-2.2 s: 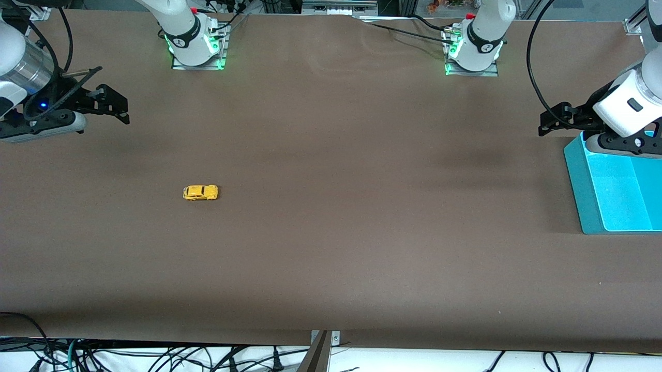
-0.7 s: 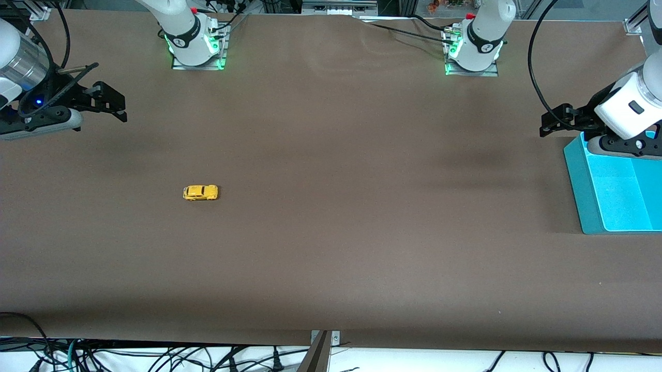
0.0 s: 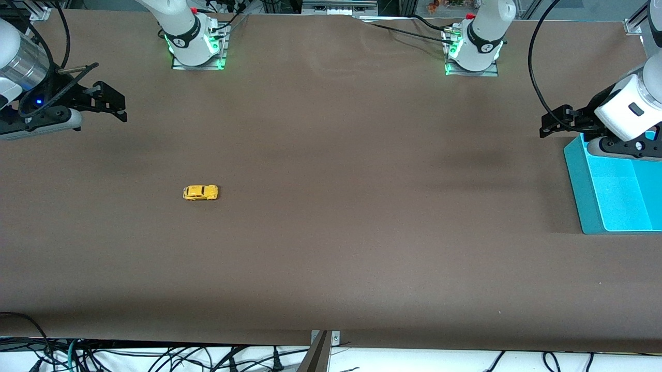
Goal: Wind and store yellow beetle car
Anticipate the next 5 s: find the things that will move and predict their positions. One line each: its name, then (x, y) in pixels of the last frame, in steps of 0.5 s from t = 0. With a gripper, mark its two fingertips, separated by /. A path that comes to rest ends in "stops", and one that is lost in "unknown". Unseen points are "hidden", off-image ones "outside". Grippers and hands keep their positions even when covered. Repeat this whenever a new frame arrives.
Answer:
robot's right gripper: (81, 126)/(123, 118) (81, 126)/(123, 117) (82, 126)/(124, 117) (85, 128)/(127, 120) (91, 137)/(132, 129) (101, 148)/(140, 140) (135, 166)/(169, 158) (158, 173)/(189, 160) (187, 188)/(203, 162) (195, 193)/(198, 166) (197, 201)/(197, 175)

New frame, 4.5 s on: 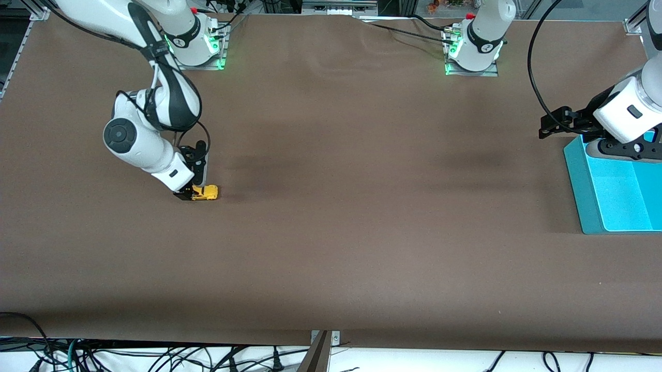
yellow beetle toy car: (201, 192) (201, 192) (201, 192) (201, 192) (202, 191) (195, 191) (185, 192) (176, 192) (168, 192) (159, 192) (206, 189)
robot's right gripper: (195, 193)/(198, 166) (197, 201)/(197, 175) (198, 201)/(199, 178) (200, 197)/(201, 185) (201, 197)/(201, 185) (196, 198)/(197, 186) (187, 198)/(187, 186) (174, 199)/(174, 187) (162, 199)/(161, 187) (157, 199)/(157, 187) (153, 203)/(154, 181)

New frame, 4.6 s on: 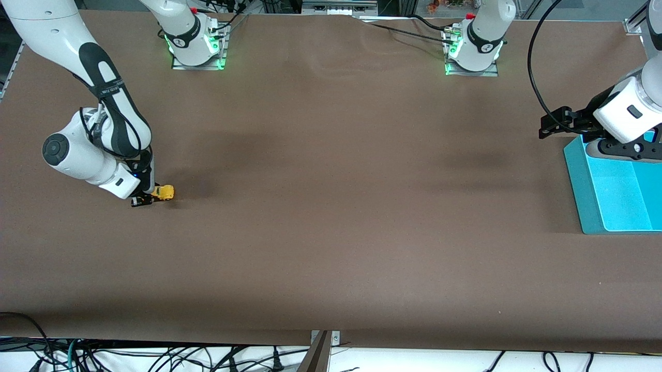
yellow beetle toy car: (157, 192) (222, 187) (287, 183) (349, 178) (396, 175) (437, 172) stops
robot's left gripper: (542, 134)/(582, 138) (542, 134)/(582, 138) (542, 134)/(582, 138) (542, 134)/(582, 138) (542, 134)/(582, 138) (541, 134)/(581, 138) (535, 132)/(574, 144) (516, 133)/(546, 154) (471, 142)/(490, 169) (446, 147)/(456, 173) (437, 154)/(443, 179)
robot's right gripper: (156, 199)/(156, 187) (150, 207)/(151, 181) (133, 212)/(137, 182) (114, 197)/(128, 165) (90, 163)/(118, 133) (86, 129)/(125, 108) (73, 113)/(117, 102) (67, 112)/(110, 104) (63, 113)/(107, 106) (45, 114)/(89, 108) (38, 113)/(82, 109)

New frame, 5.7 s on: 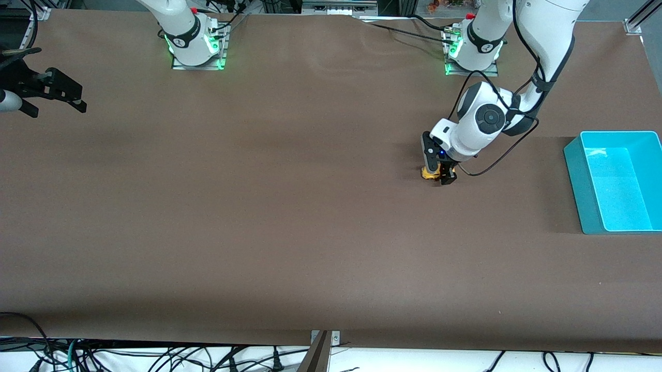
yellow beetle toy car: (439, 172) (437, 172) (453, 174) (517, 183) (575, 177) (607, 173) stops
robot's left gripper: (433, 156)/(438, 179) (433, 165)/(436, 177) (451, 166)/(454, 179) (517, 175)/(521, 190) (593, 167)/(596, 182) (611, 165)/(612, 179) (609, 164)/(611, 177) (609, 164)/(610, 185) (648, 145)/(650, 176) (620, 145)/(630, 179) (577, 148)/(596, 181)

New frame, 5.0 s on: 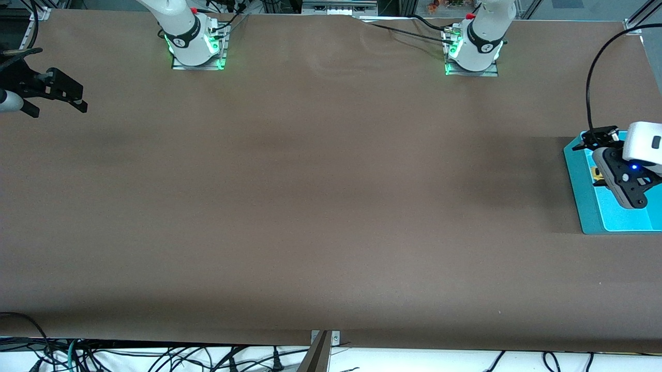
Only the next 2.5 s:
robot's left gripper: (576, 148)/(596, 181) (550, 143)/(583, 170) (540, 147)/(580, 159) (539, 137)/(578, 141) (539, 128)/(578, 131) (539, 128)/(578, 132)

